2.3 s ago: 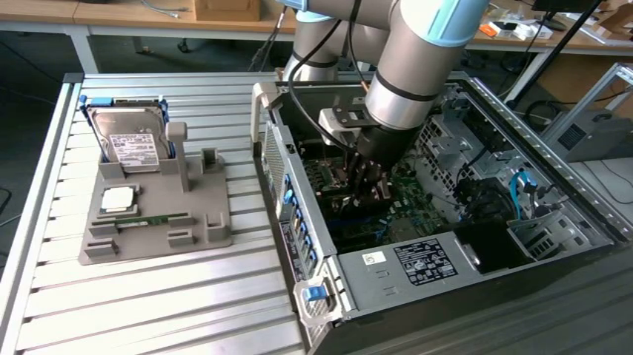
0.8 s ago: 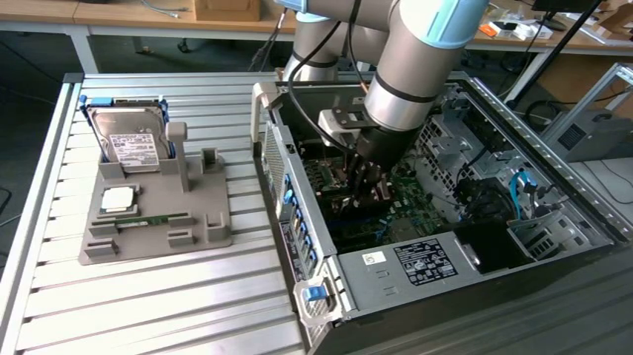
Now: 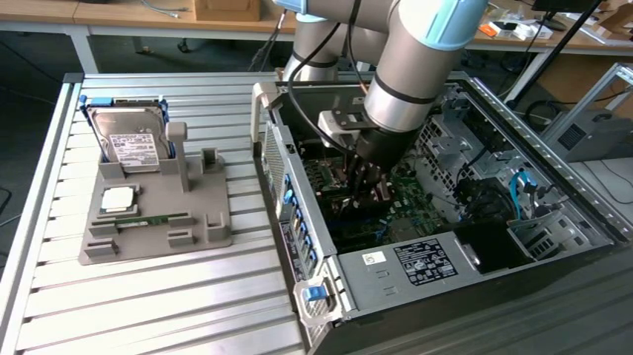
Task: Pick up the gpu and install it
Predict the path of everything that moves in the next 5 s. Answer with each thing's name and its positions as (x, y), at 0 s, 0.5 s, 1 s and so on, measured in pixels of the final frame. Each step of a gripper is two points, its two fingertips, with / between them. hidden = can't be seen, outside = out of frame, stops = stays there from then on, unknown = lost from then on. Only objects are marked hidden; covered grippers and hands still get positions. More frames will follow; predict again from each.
robot gripper: (354, 207)/(357, 200) (354, 208)/(357, 201) (354, 208)/(357, 200) (355, 207)/(357, 197) (356, 205)/(357, 194) (357, 204)/(357, 190) (358, 202)/(357, 186) (356, 194)/(355, 178) (361, 192)/(360, 176) (371, 190)/(370, 174) (385, 188)/(383, 173)

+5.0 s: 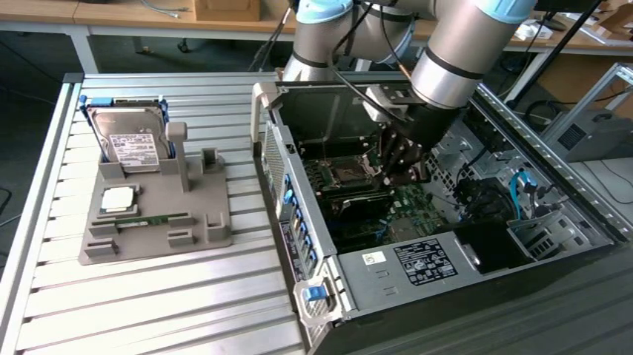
robot gripper: (385, 188)/(383, 173) (388, 188)/(386, 172) (392, 187)/(390, 171) (395, 187)/(393, 171) (398, 186)/(396, 171) (387, 188)/(385, 172) (373, 189)/(372, 175) (356, 191)/(356, 178) (350, 193)/(351, 183) (345, 194)/(348, 186) (343, 194)/(346, 188)

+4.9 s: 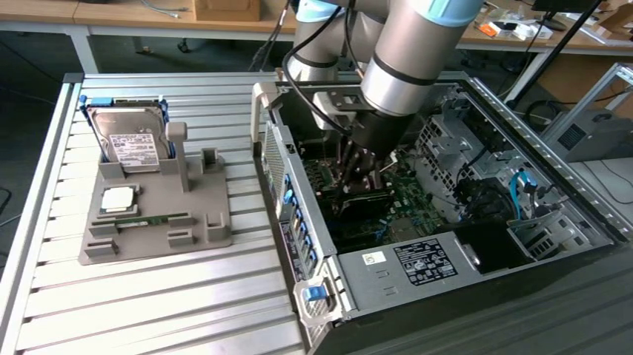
robot gripper: (343, 194)/(346, 187) (342, 195)/(345, 188) (342, 197)/(345, 190) (342, 198)/(345, 191) (342, 198)/(345, 191) (342, 199)/(345, 192) (343, 200)/(346, 193) (338, 196)/(341, 189) (333, 193)/(336, 186) (329, 192)/(332, 185) (327, 192)/(330, 185)

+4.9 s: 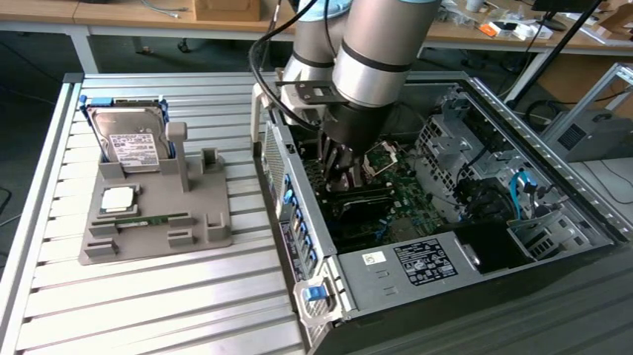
robot gripper: (327, 191)/(330, 184) (324, 192)/(327, 185) (321, 193)/(324, 186) (319, 193)/(322, 186) stops

